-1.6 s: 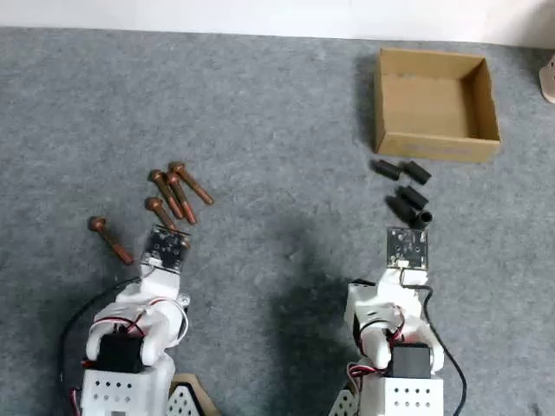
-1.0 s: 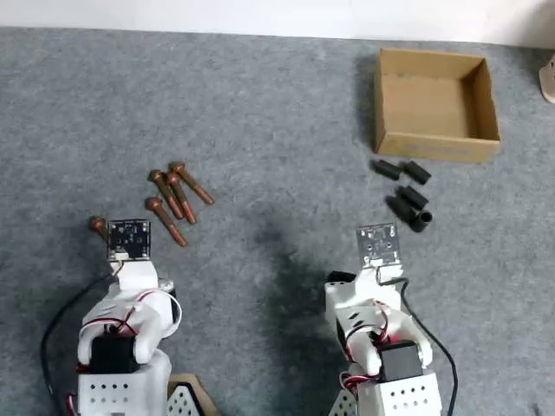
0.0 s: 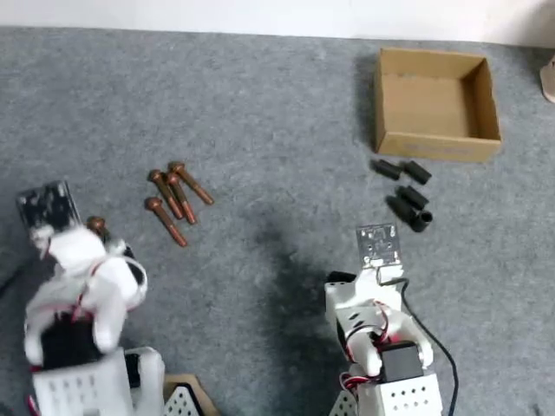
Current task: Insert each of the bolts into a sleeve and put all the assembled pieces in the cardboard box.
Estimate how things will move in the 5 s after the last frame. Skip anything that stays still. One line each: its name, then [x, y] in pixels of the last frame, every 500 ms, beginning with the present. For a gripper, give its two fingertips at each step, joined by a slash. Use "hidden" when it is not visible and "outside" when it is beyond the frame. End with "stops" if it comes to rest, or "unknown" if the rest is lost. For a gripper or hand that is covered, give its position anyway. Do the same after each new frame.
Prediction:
left gripper: [112, 248]/[122, 244] [125, 240]/[140, 232] [138, 233]/[158, 220] [146, 229]/[168, 215] [145, 232]/[167, 218] [147, 233]/[166, 220] [152, 230]/[165, 220] stops
right gripper: [341, 274]/[349, 274] [341, 274]/[349, 274] [341, 274]/[349, 274] [342, 274]/[349, 274] [344, 273]/[352, 273] [358, 264]/[366, 264] [386, 241]/[396, 240] [391, 214]/[409, 206] [388, 202]/[413, 186] [386, 189]/[408, 171] [382, 179]/[401, 162]

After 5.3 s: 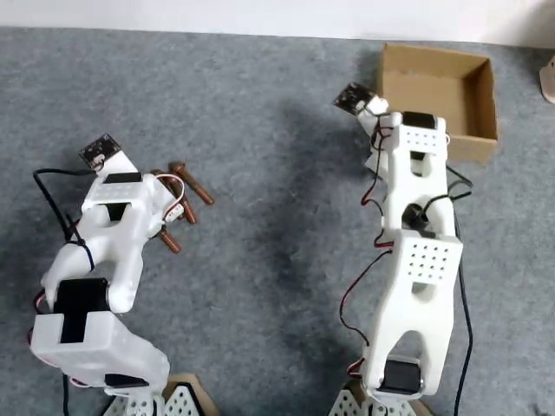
copper bolt: [160, 229] [160, 229] [160, 232] [167, 224] [183, 201] [197, 185] [222, 175] [240, 181] [245, 170] [247, 165] [260, 186]
black sleeve: hidden hidden hidden hidden [355, 224] [335, 219] [319, 226] [300, 238] [286, 230] stops
left gripper: [153, 230]/[163, 222] [153, 230]/[163, 222] [154, 233]/[165, 226] [161, 224]/[172, 218] [177, 198]/[189, 194] [190, 181]/[202, 178] [214, 169]/[226, 166] [232, 173]/[244, 170] [237, 161]/[250, 157] [238, 158]/[252, 153] [252, 179]/[267, 174]
right gripper: [381, 177]/[397, 159] [383, 176]/[394, 163] [384, 173]/[397, 163] [376, 184]/[391, 177] [356, 215]/[372, 210] [327, 223]/[343, 218] [310, 230]/[327, 224] [290, 238]/[308, 231] [275, 229]/[294, 220] stops

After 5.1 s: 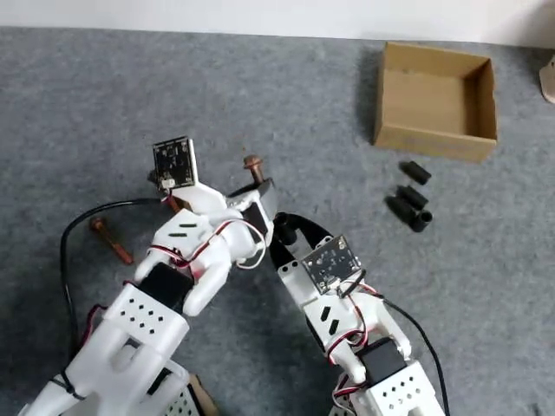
copper bolt: [264, 192] [265, 181] [266, 188] [277, 212] [294, 229] [313, 238] [329, 230] [361, 197] [388, 137] [401, 92] [393, 99]
black sleeve: [284, 228] [284, 228] [285, 229] [289, 229] [299, 229] [312, 233] [327, 226] [359, 191] [385, 129] [400, 83] [392, 90]
left gripper: [256, 184]/[271, 179] [257, 174]/[272, 169] [258, 179]/[274, 174] [266, 202]/[285, 198] [274, 219]/[302, 218] [275, 219]/[312, 222] [259, 210]/[296, 209] [244, 203]/[281, 199] [241, 207]/[278, 204] [244, 220]/[277, 216] [243, 218]/[275, 215]
right gripper: [272, 227]/[291, 218] [272, 227]/[291, 218] [274, 228]/[293, 218] [278, 227]/[297, 217] [288, 224]/[308, 214] [299, 227]/[320, 218] [316, 223]/[336, 217] [348, 191]/[367, 187] [377, 129]/[395, 127] [391, 85]/[408, 85] [384, 92]/[401, 91]

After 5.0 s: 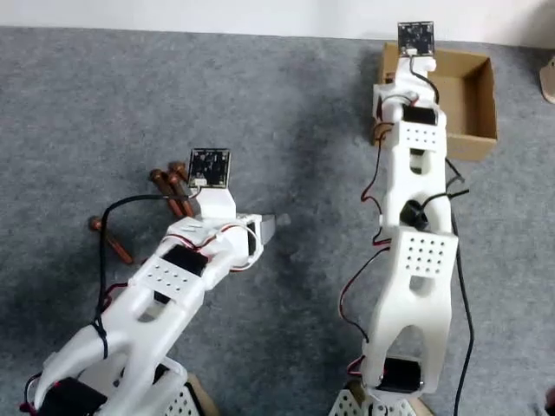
copper bolt: [393, 99] hidden hidden hidden [388, 120] [388, 120] [388, 120] [389, 121] [389, 121] [389, 121] hidden
black sleeve: [392, 90] hidden hidden hidden [388, 120] [388, 120] [388, 120] [389, 120] [389, 120] [389, 120] hidden
black sleeve: [401, 208] [401, 208] [401, 208] [401, 208] [401, 208] [401, 208] [395, 211] [391, 212] [387, 213] [382, 210] [375, 201]
black sleeve: [421, 221] [421, 221] hidden hidden hidden hidden [431, 231] stops
right gripper: [384, 92]/[401, 91] [388, 88]/[415, 88] [393, 128]/[420, 126] [399, 167]/[425, 164] [403, 192]/[428, 185] [400, 204]/[423, 190] [389, 217]/[410, 198] [385, 219]/[406, 200] [381, 221]/[401, 202] [375, 217]/[396, 200] [364, 205]/[389, 191]

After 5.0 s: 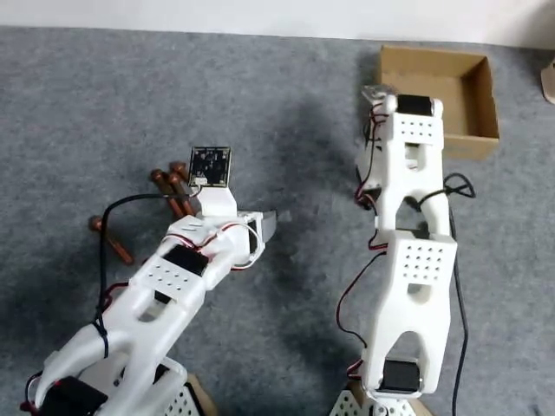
copper bolt: [166, 194] [166, 194] [166, 194] [166, 194] hidden hidden [166, 194] [166, 194] [164, 197] [160, 196] [155, 194]
black sleeve: [375, 201] [371, 200] [360, 196] [362, 194] hidden hidden hidden [317, 224] [314, 229] [314, 234] [316, 237]
left gripper: [244, 214]/[277, 210] [244, 214]/[277, 210] [244, 214]/[277, 210] [244, 214]/[277, 210] [198, 204]/[228, 193] [160, 199]/[187, 183] [151, 205]/[179, 188] [142, 203]/[169, 186] [141, 201]/[170, 185] [144, 202]/[173, 185] [149, 205]/[177, 186]
right gripper: [364, 205]/[389, 191] [360, 201]/[387, 194] [349, 195]/[374, 194] [352, 194]/[372, 193] [352, 203]/[371, 201] [346, 215]/[365, 213] [333, 227]/[351, 224] [313, 234]/[332, 229] [305, 239]/[325, 234] [303, 243]/[325, 236] [305, 244]/[327, 236]

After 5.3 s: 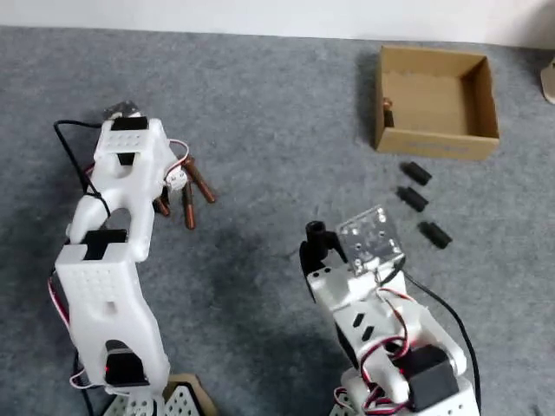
copper bolt: [153, 192] [153, 192] [154, 192] [150, 195] [150, 198] [165, 198] [186, 178] [205, 170] [227, 173] [257, 176] [261, 178]
black sleeve: [317, 239] [315, 240] [314, 243] [313, 244] [314, 241] [319, 232] [313, 230] [297, 245] [293, 245] [291, 239] [291, 239]
left gripper: [152, 206]/[179, 187] [150, 206]/[177, 187] [141, 193]/[165, 177] [137, 187]/[157, 175] [140, 184]/[155, 176] [158, 179]/[172, 174] [179, 159]/[193, 156] [197, 150]/[211, 146] [219, 151]/[233, 144] [249, 154]/[268, 142] [248, 155]/[267, 141]
right gripper: [305, 245]/[329, 237] [304, 246]/[327, 237] [303, 249]/[326, 240] [302, 250]/[326, 241] [303, 247]/[326, 238] [308, 235]/[330, 227] [302, 234]/[322, 226] [287, 250]/[307, 240] [284, 250]/[304, 240] [282, 244]/[301, 233] [282, 244]/[301, 233]

